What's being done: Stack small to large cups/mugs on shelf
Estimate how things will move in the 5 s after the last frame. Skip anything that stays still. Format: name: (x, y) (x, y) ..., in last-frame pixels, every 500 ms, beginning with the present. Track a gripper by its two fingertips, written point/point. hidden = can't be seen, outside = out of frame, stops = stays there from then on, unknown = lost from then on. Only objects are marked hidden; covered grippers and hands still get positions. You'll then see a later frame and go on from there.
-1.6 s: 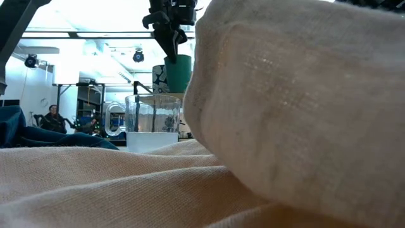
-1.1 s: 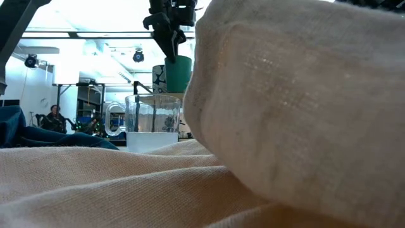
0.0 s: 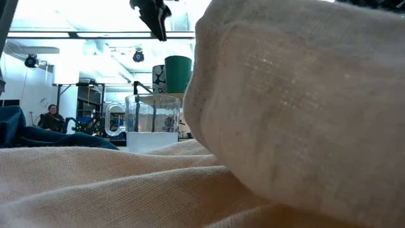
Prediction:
left gripper: (161, 41)/(166, 41) outside outside outside outside outside outside (86, 99)/(80, 92) (93, 102)/(88, 93) (101, 105)/(95, 94) (108, 108)/(103, 98)

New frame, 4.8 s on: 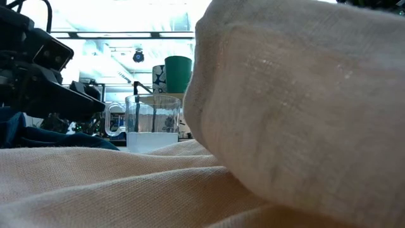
clear glass mug: (149, 124) (150, 124) (151, 124) (153, 124) (153, 123) (154, 123) (162, 88) (170, 54) (201, 33) hidden hidden
left gripper: (105, 106)/(100, 95) (113, 110)/(108, 102) (120, 113)/(117, 108) (128, 117)/(125, 115) (128, 115)/(126, 114) (129, 114)/(127, 113) (140, 82)/(138, 80) (151, 49)/(149, 48) (187, 23)/(185, 22) (209, 41)/(208, 39) (213, 54)/(212, 53)

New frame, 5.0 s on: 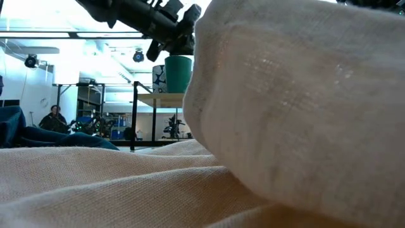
left gripper: (213, 54)/(212, 53) (214, 61)/(212, 60) (214, 69)/(213, 67) (214, 72)/(213, 70) (215, 71)/(213, 70) (217, 70)/(212, 68) (217, 69)/(210, 67) (217, 69)/(208, 65) (217, 61)/(207, 57) (218, 37)/(209, 34) outside

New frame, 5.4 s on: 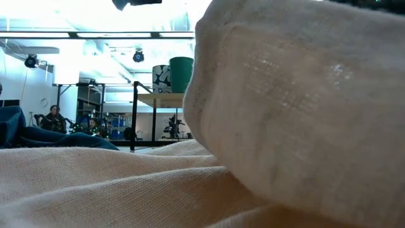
left gripper: (163, 0)/(160, 0) (150, 3)/(148, 1) (140, 17)/(140, 9) (133, 34)/(133, 27) (126, 51)/(125, 46) (123, 64)/(122, 60) (127, 74)/(125, 70) (133, 72)/(132, 68) (140, 67)/(140, 63) (145, 68)/(145, 64) (148, 70)/(148, 66)

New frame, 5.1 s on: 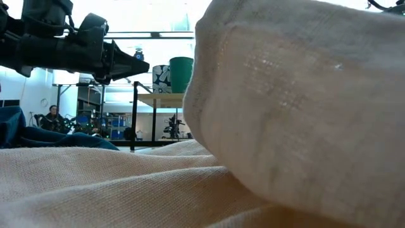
left gripper: (149, 68)/(149, 65) (151, 65)/(151, 61) (151, 64)/(152, 60) (151, 62)/(152, 58) stops

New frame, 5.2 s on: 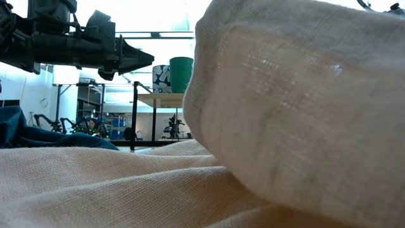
left gripper: (153, 61)/(154, 57) (153, 61)/(154, 57) (150, 56)/(151, 51) (147, 51)/(148, 46) (144, 46)/(145, 40) (135, 37)/(132, 30) (127, 29)/(120, 20) (118, 18)/(108, 10) (113, 0)/(98, 0) outside outside

